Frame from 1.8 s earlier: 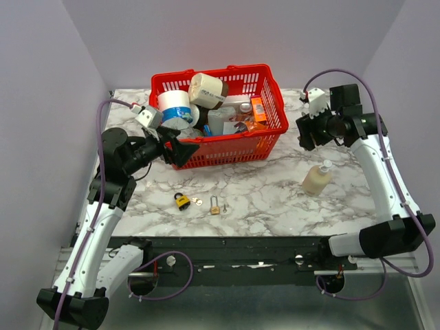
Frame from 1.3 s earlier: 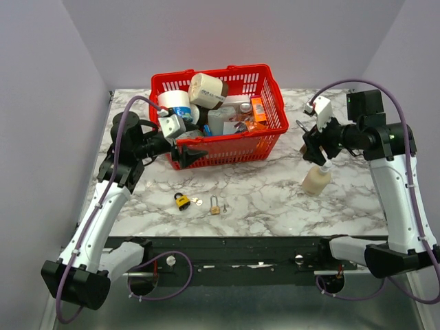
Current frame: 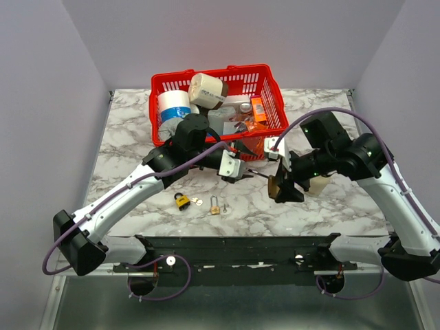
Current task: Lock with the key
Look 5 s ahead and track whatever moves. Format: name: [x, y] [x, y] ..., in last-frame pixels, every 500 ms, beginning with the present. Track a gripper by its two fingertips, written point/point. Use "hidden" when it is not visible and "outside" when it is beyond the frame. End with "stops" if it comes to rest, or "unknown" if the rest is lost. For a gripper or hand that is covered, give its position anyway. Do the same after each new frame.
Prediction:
large brass padlock: [267, 184] [265, 185] [265, 185] [263, 184] [257, 179] [254, 173] [256, 171] [257, 172] [260, 176] stops
robot's left gripper: [258, 157]/[254, 176] [258, 169]/[255, 178] [257, 171]/[256, 177] [256, 176]/[256, 176] [244, 174]/[244, 174] [243, 173]/[243, 173] [245, 169]/[245, 169] [246, 170]/[246, 170] [251, 178]/[251, 178] [255, 178]/[255, 178] [256, 177]/[256, 177]
robot's right gripper: [275, 199]/[276, 179] [272, 201]/[272, 181] [272, 201]/[272, 180] [272, 200]/[272, 180] [274, 200]/[276, 170] [268, 194]/[269, 164] [261, 186]/[261, 169] [260, 181]/[260, 175] [262, 189]/[262, 184] stops

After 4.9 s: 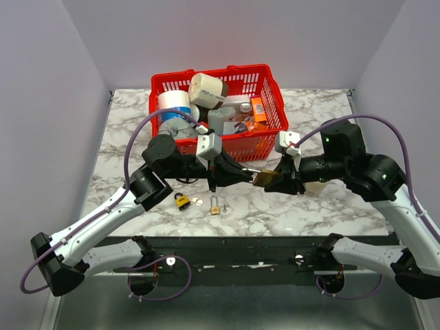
large brass padlock: [261, 177] [260, 176] [259, 159] [289, 148] [288, 144] [283, 144] [281, 143] [280, 142] [275, 146] [270, 149] [270, 149]
robot's left gripper: [256, 177]/[256, 177] [259, 180]/[259, 180] [241, 143]/[248, 163] [249, 140]/[260, 151] [271, 150]/[283, 150] [274, 146]/[287, 142] [278, 146]/[290, 142] [278, 145]/[289, 142] [269, 150]/[281, 148] stops
robot's right gripper: [262, 187]/[262, 182] [260, 189]/[260, 184] [255, 169]/[256, 164] [286, 156]/[289, 152] [284, 151]/[288, 148] [279, 152]/[283, 148] [275, 151]/[279, 148] [273, 151]/[277, 148] [274, 163]/[290, 148] [277, 170]/[286, 159] [274, 164]/[279, 158]

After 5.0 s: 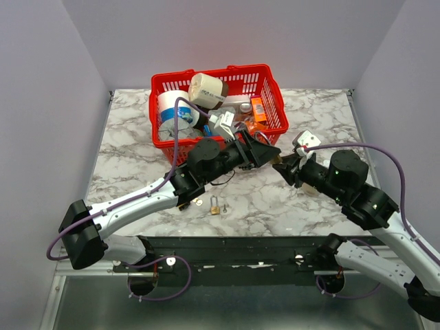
large brass padlock: [269, 149] [269, 150] [254, 140] [246, 199] [239, 209] [243, 207] [246, 205] [247, 204] stops
small silver key: hidden hidden [280, 165] [285, 166] [286, 172] [288, 172] [289, 173] [290, 174] [285, 179] [274, 191] [264, 204]
robot's left gripper: [269, 151]/[280, 149] [266, 149]/[277, 146] [250, 139]/[262, 137] [238, 194]/[254, 197] [233, 209]/[249, 209] [237, 209]/[253, 208] [240, 207]/[256, 205] [238, 206]/[259, 203] [245, 186]/[266, 188] [207, 140]/[229, 141] [173, 122]/[196, 119]
robot's right gripper: [273, 164]/[278, 158] [276, 161]/[276, 161] [280, 168]/[280, 168] [285, 170]/[285, 170] [286, 175]/[286, 175] [288, 176]/[288, 176] [289, 177]/[289, 177] [290, 177]/[290, 177] [287, 181]/[287, 181] [273, 194]/[273, 194] [265, 207]/[265, 207]

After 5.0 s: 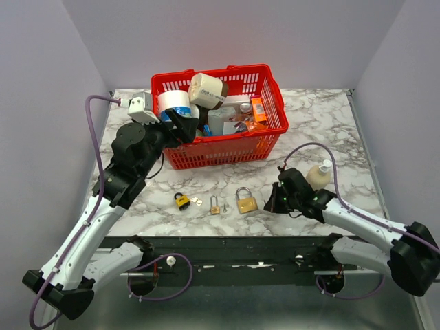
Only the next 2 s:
robot's left gripper: [174, 121]/[196, 118] [169, 126]/[190, 121] [166, 128]/[188, 122] [161, 122]/[185, 118] [145, 122]/[171, 126]
robot's right gripper: [266, 207]/[266, 207] [260, 207]/[260, 207] [258, 206]/[261, 207] [255, 187]/[272, 188] [286, 153]/[309, 147]

